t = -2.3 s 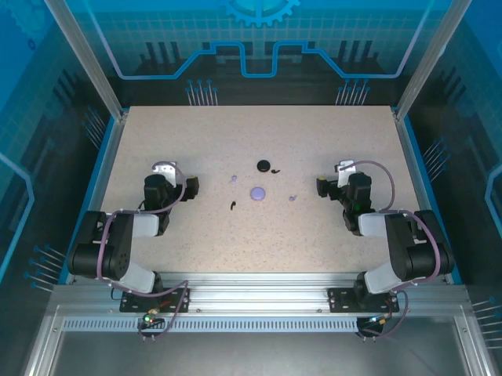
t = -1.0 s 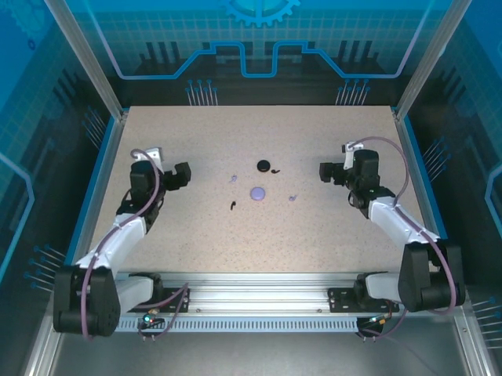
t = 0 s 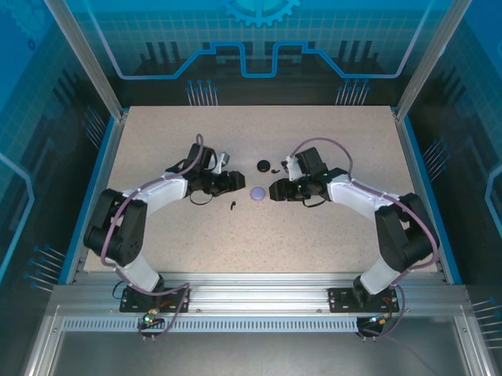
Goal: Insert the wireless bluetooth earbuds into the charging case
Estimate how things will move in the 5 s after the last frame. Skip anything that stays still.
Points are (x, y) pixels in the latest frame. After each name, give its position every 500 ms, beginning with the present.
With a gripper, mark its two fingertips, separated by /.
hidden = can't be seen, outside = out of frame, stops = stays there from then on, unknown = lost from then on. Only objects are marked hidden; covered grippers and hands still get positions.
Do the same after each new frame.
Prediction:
purple charging case: (257, 193) (257, 193) (257, 193) (256, 193) (255, 191) (256, 179) (257, 165) (262, 168) (268, 173) (269, 172) (268, 166)
robot's left gripper: (232, 189)/(245, 185) (244, 190)/(254, 187) (245, 195)/(255, 191) (247, 196)/(257, 193) (252, 194)/(259, 190) (255, 193)/(258, 191) (254, 164)/(256, 165) (260, 167)/(261, 168) (267, 173)/(268, 175) (267, 174)/(268, 178) (268, 165)/(270, 170)
robot's right gripper: (271, 195)/(281, 195) (264, 192)/(271, 194) (261, 195)/(267, 197) (260, 195)/(264, 196) (261, 194)/(264, 195) (263, 193)/(267, 195) (276, 167)/(285, 164) (280, 172)/(282, 165) (273, 174)/(273, 168) (272, 174)/(273, 172) (273, 166)/(273, 163)

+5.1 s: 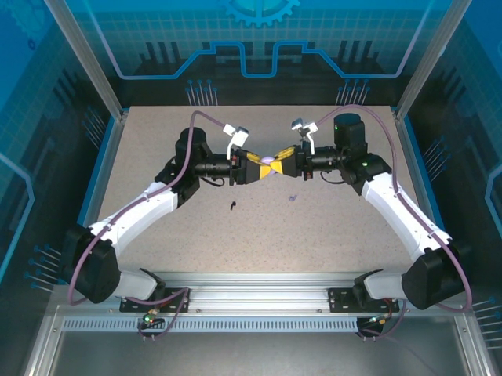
purple charging case: (268, 165) (268, 164) (268, 162) (268, 165) (266, 168) (266, 171) (267, 173) (269, 174) (264, 171) (259, 167) (258, 166)
robot's left gripper: (268, 165)/(270, 170) (268, 161)/(270, 165) (268, 161)/(269, 163) (268, 168)/(269, 171) (265, 171)/(266, 175) (267, 174)/(268, 179) (267, 176)/(268, 181) (270, 178)/(271, 183) (262, 174)/(263, 178) (259, 171)/(260, 174) (258, 170)/(259, 173)
robot's right gripper: (273, 164)/(273, 162) (272, 157)/(273, 156) (272, 158)/(274, 154) (276, 168)/(279, 159) (274, 173)/(276, 162) (269, 178)/(272, 166) (269, 170)/(274, 159) (273, 168)/(281, 157) (295, 174)/(310, 168) (300, 192)/(306, 191) (294, 188)/(297, 187)

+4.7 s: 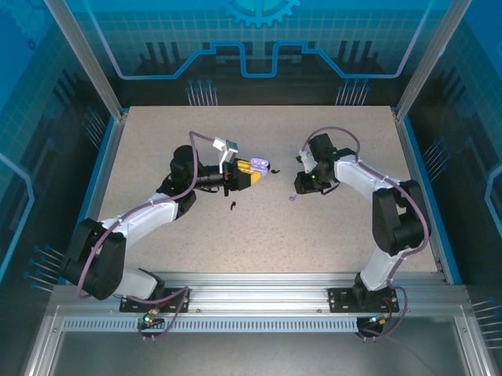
robot's right gripper: (298, 190)/(303, 189) (293, 189)/(295, 188) (294, 194)/(297, 193) (295, 195)/(298, 195) (296, 204)/(299, 203) (294, 203)/(298, 202) (286, 198)/(294, 195) (285, 203)/(293, 200) (285, 205)/(293, 202) (288, 203)/(291, 202) (292, 190)/(294, 190)

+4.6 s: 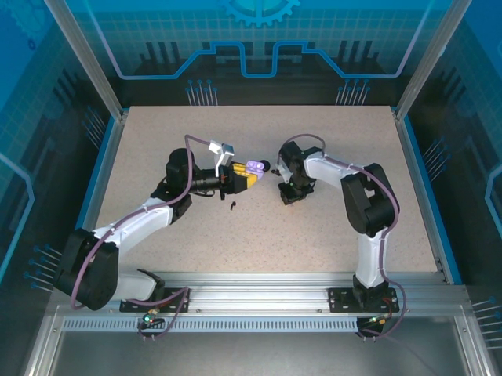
purple charging case: (254, 170) (252, 168) (254, 165) (260, 161) (264, 158) (265, 156) stops
purple earbud: hidden hidden (283, 149) (279, 146) (274, 143) (271, 143) (270, 144) stops
robot's left gripper: (254, 173)/(255, 177) (252, 174)/(254, 177) (253, 167)/(254, 170) (261, 165)/(262, 168) (269, 162)/(270, 165) (269, 159)/(270, 163) (268, 158)/(270, 162) stops
robot's right gripper: (288, 202)/(291, 201) (293, 185)/(295, 185) (291, 154)/(292, 154) (280, 147)/(281, 146) (274, 146)/(276, 145) (272, 146)/(273, 145) (270, 147)/(272, 146) stops

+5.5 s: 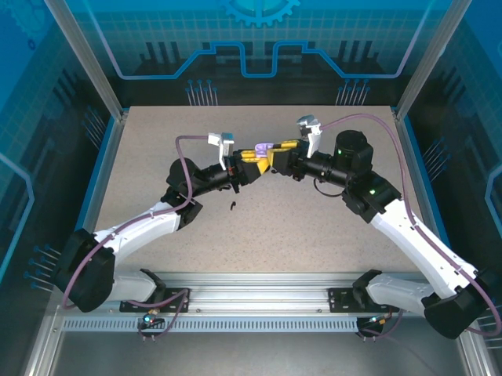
purple charging case: (264, 153) (260, 156) (248, 161) (237, 163) (235, 166) (232, 169) stops
purple earbud: (267, 146) (265, 150) (253, 156) (242, 158) (239, 161) (237, 164) stops
robot's left gripper: (266, 156)/(268, 159) (263, 161)/(264, 164) (247, 166)/(249, 170) (237, 166)/(239, 169) (232, 171)/(234, 174) (231, 173)/(233, 176) stops
robot's right gripper: (269, 152)/(275, 148) (275, 156)/(286, 149) (276, 159)/(289, 153) (252, 169)/(263, 166) (231, 175)/(241, 172) (229, 178)/(238, 177) (230, 179)/(239, 177) (235, 179)/(239, 178) (255, 188)/(258, 187) (279, 190)/(282, 189) (276, 197)/(279, 194)

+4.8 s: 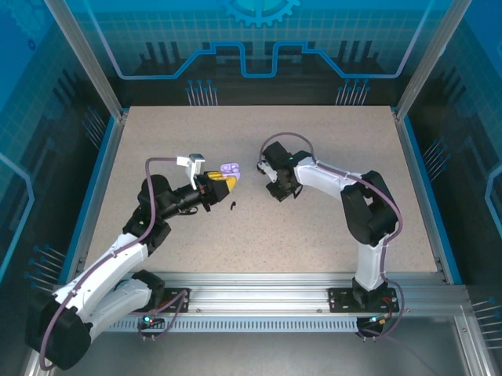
purple charging case: (230, 172) (230, 172) (230, 172) (230, 172) (230, 172) (230, 172) (230, 172) (230, 172) (232, 173) (237, 175) (244, 178)
purple earbud: (235, 166) (235, 166) (235, 166) (235, 166) (235, 166) (235, 166) (235, 166) (235, 167) (237, 168) (242, 170) (247, 173)
robot's left gripper: (231, 176)/(234, 178) (231, 175)/(234, 178) (231, 175)/(234, 178) (231, 175)/(234, 178) (231, 176)/(234, 178) (231, 176)/(234, 178) (231, 176)/(234, 178) (231, 176)/(234, 178) (232, 177)/(235, 179) (236, 178)/(239, 180) (244, 185)/(247, 185)
robot's right gripper: (279, 194)/(282, 192) (277, 203)/(281, 199) (273, 204)/(283, 196) (276, 200)/(288, 197) (276, 203)/(285, 201) (276, 203)/(284, 201) (278, 204)/(285, 203) (280, 203)/(284, 203) (286, 195)/(288, 194) (283, 180)/(285, 180) (277, 175)/(279, 175)

